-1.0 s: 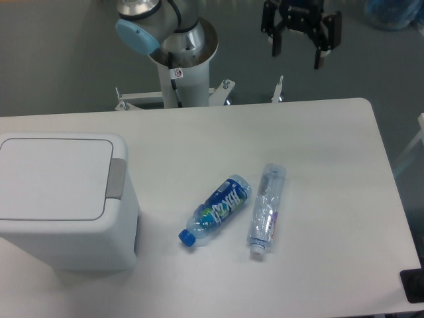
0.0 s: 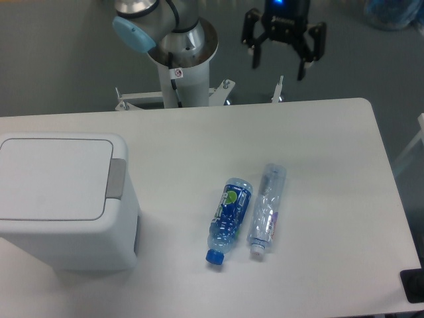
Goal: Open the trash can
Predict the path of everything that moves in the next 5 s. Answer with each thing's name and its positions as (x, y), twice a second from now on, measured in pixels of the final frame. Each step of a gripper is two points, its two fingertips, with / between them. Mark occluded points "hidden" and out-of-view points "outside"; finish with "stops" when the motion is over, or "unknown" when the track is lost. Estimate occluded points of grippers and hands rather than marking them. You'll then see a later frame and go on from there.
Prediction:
white trash can lid: (53, 179) (53, 179) (53, 179) (53, 179) (53, 179) (53, 179) (53, 179) (53, 179) (42, 173) (4, 155) (3, 166)
blue-labelled plastic bottle: (229, 219) (221, 217) (213, 214) (215, 215) (224, 218) (227, 219) (220, 217) (214, 215) (217, 216) (225, 218) (225, 218)
gripper: (302, 75)/(261, 65) (241, 110)/(194, 101) (198, 152)/(147, 141) (176, 189)/(124, 179) (176, 194)/(126, 184) (171, 194)/(123, 183) (168, 194)/(119, 183) (167, 194)/(119, 183) (167, 195)/(119, 184) (167, 194)/(120, 183) (170, 192)/(121, 180)

